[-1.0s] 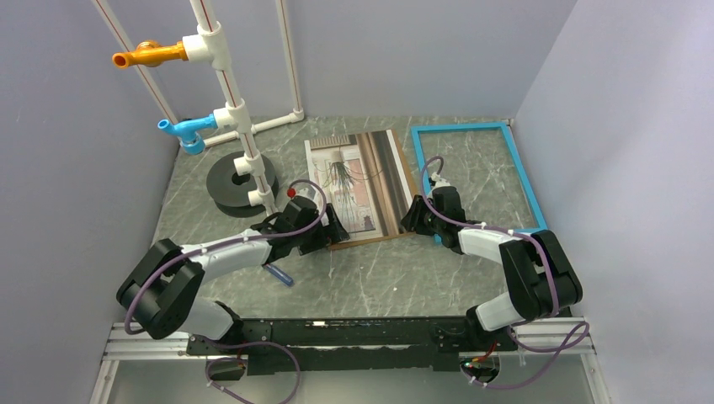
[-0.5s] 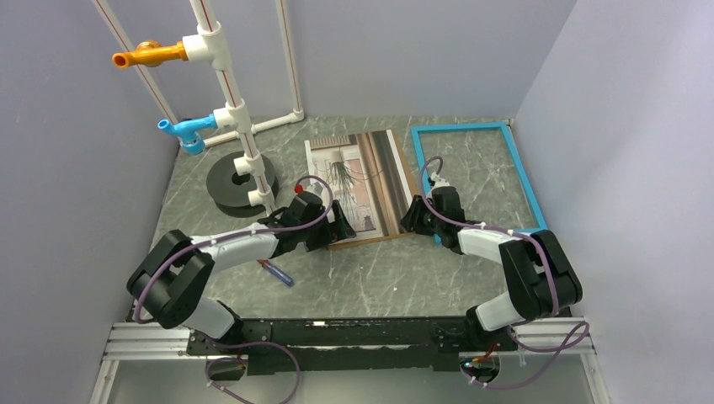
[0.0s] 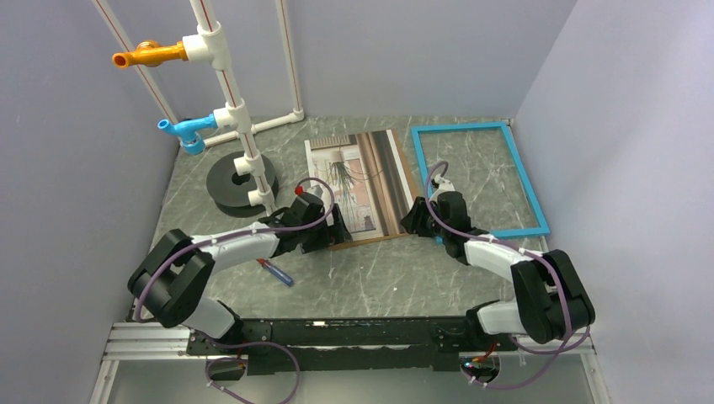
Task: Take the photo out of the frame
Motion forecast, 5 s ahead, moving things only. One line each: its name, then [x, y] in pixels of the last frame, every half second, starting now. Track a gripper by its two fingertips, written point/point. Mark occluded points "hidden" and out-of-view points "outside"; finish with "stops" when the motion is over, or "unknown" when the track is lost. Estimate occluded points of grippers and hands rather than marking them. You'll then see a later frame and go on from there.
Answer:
printed photo of a plant: [358, 185] [358, 185] [358, 185] [358, 185] [358, 185] [358, 185] [354, 185] [347, 186] [340, 186] [321, 187] [317, 187]
robot's left gripper: [324, 246]/[350, 238] [313, 242]/[336, 234] [322, 241]/[332, 236] [324, 241]/[328, 238] [324, 242]/[328, 239] [327, 241]/[327, 241] [325, 234]/[325, 234] [317, 231]/[317, 231] [316, 219]/[316, 219] [314, 213]/[314, 213] [314, 211]/[314, 211]
robot's right gripper: [401, 221]/[411, 222] [397, 225]/[407, 226] [397, 224]/[407, 225] [396, 223]/[405, 224] [395, 222]/[404, 223] [395, 222]/[404, 223] [393, 223]/[403, 223] [387, 224]/[401, 224] [379, 226]/[400, 223] [378, 228]/[400, 223] [357, 239]/[378, 226]

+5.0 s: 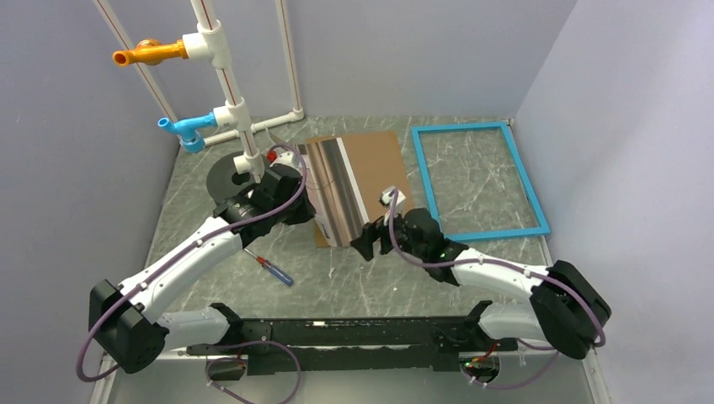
printed photo of a plant: [317, 187] [307, 187] [293, 188] [300, 173] [351, 157] [365, 146] [368, 194] [361, 194] stops
robot's left gripper: [314, 210]/[314, 210] [310, 211]/[310, 211] [305, 209]/[308, 209] [284, 211]/[303, 213] [284, 225]/[303, 230] [277, 241]/[296, 244] [273, 245]/[293, 247] [273, 245]/[293, 247] [275, 245]/[296, 247] [270, 248]/[292, 248] [258, 246]/[279, 248]
robot's right gripper: [351, 241]/[372, 225] [308, 243]/[330, 226] [305, 219]/[305, 219] [308, 198]/[308, 198] [360, 127]/[360, 127] [339, 165]/[339, 165] [337, 239]/[337, 239] [337, 232]/[337, 232] [334, 233]/[334, 230] [340, 256]/[342, 225] [348, 260]/[364, 227]

